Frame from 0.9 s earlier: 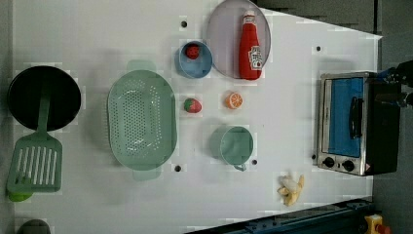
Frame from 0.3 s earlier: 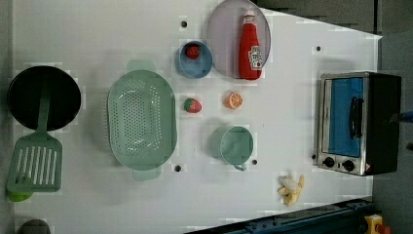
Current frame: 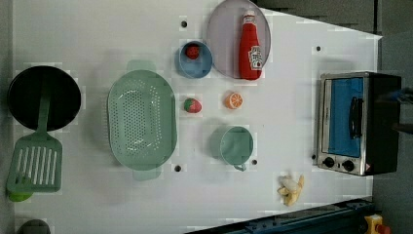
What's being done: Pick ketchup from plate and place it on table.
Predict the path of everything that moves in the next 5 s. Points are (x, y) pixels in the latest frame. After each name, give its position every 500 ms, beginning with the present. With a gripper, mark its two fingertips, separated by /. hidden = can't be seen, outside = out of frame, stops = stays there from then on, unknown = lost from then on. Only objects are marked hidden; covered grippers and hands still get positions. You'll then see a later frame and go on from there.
red ketchup bottle: (250, 48) (250, 48) (250, 48) (250, 48) (251, 45) (252, 39) (253, 37) (278, 36) (341, 36) (364, 77) (322, 114)
black robot gripper: (376, 98)/(393, 127) (312, 86)/(330, 108) (267, 75)/(287, 89) (254, 65)/(272, 73) (243, 56)/(258, 61) (237, 51)/(250, 55) (239, 50)/(250, 55) (262, 50)/(273, 55) (319, 50)/(328, 56) (341, 90)/(350, 95) (304, 124)/(313, 127)

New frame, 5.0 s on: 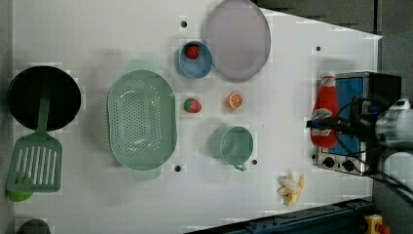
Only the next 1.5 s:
red ketchup bottle: (325, 113) (288, 122) (270, 125) (269, 125)
black robot gripper: (307, 123)/(316, 126) (272, 132)/(282, 133) (273, 124)/(290, 131) (320, 104)/(337, 123)

